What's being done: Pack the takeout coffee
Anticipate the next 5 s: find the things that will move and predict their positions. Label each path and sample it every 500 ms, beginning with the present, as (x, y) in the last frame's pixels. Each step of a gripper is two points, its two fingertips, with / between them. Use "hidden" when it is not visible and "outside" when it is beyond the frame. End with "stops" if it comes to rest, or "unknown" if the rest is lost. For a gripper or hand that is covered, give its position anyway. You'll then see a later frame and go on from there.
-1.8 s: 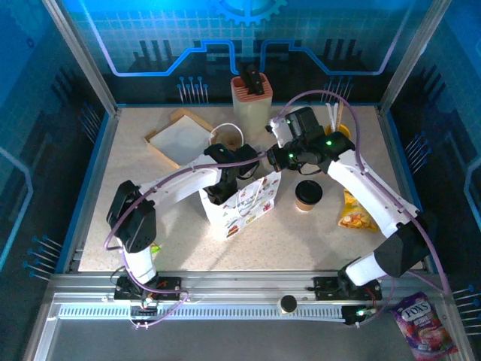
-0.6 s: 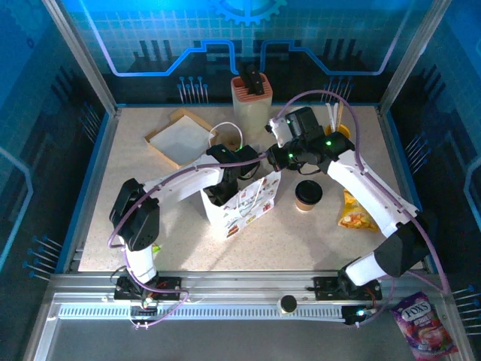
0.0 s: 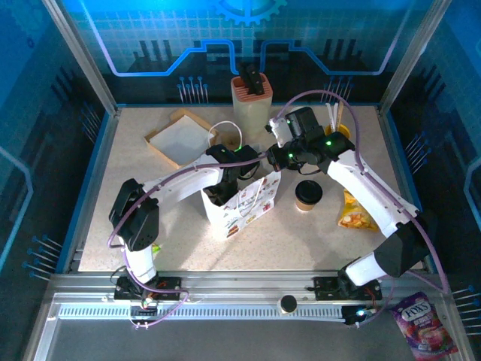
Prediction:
robot's left gripper: (222, 198)/(235, 213) (226, 194)/(241, 211) (228, 188)/(244, 204) (228, 171)/(246, 187) (218, 149)/(240, 162) (180, 162)/(204, 162) (184, 195)/(205, 191) (198, 190)/(212, 188) (202, 171)/(216, 171) (196, 156)/(212, 156) (193, 164)/(202, 166)
robot's right gripper: (269, 156)/(269, 156) (269, 156)/(269, 156) (269, 156)/(269, 156) (269, 156)/(269, 156) (265, 158)/(271, 155) (262, 152)/(278, 148) (259, 168)/(271, 167) (256, 183)/(267, 181) (250, 187)/(262, 185) (251, 188)/(265, 185) (266, 179)/(283, 175)

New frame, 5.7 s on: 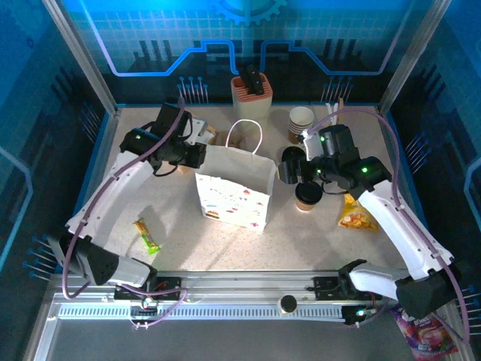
brown coffee cup with black lid: (307, 196) (307, 196) (307, 196) (307, 196) (307, 196) (307, 196) (307, 196) (307, 196) (310, 189) (309, 168) (305, 159)
robot's left gripper: (201, 157)/(202, 157) (198, 152)/(202, 153) (191, 150)/(206, 156) (191, 149)/(207, 155) (191, 151)/(207, 156) (191, 151)/(207, 157) (191, 151)/(208, 157) (191, 151)/(208, 157) (186, 150)/(208, 156) (189, 160)/(202, 163) (196, 164)/(199, 164)
robot's right gripper: (281, 169)/(300, 164) (301, 176)/(326, 172) (298, 188)/(324, 182) (297, 191)/(320, 185) (297, 192)/(320, 186) (298, 193)/(320, 188) (298, 195)/(319, 189) (300, 195)/(318, 190) (304, 187)/(321, 182) (312, 166)/(330, 161) (306, 164)/(324, 157)

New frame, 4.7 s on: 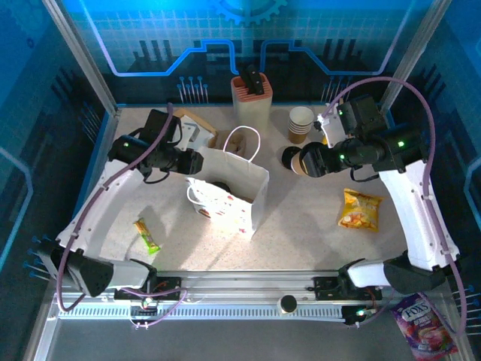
brown coffee cup with black lid: (309, 159) (302, 159) (278, 164) (268, 169) (259, 175) (250, 180) (249, 182) (250, 183) (250, 185) (249, 188) (248, 191)
robot's left gripper: (191, 162)/(200, 164) (200, 163)/(202, 163) (208, 160)/(213, 161) (203, 159)/(206, 160) (206, 161)/(208, 161) stops
robot's right gripper: (309, 163)/(327, 156) (304, 163)/(321, 155) (282, 171)/(297, 158) (266, 173)/(280, 160) (259, 177)/(271, 162) (251, 186)/(261, 170) (248, 188)/(257, 172) (249, 188)/(257, 172) (249, 190)/(257, 174) (247, 192)/(256, 177) (247, 195)/(255, 179)

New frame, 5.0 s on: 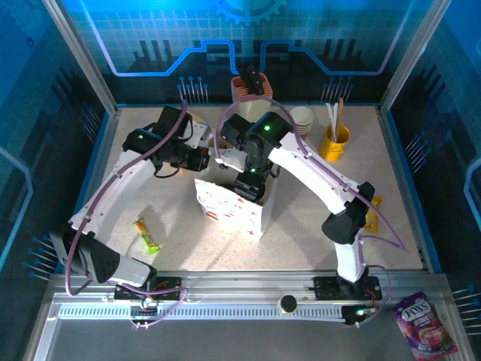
brown coffee cup with black lid: (248, 191) (247, 199) (247, 203) hidden hidden hidden hidden hidden hidden hidden hidden
robot's right gripper: (247, 195)/(255, 179) (249, 202)/(256, 187) (249, 205)/(256, 190) (249, 207)/(256, 193) stops

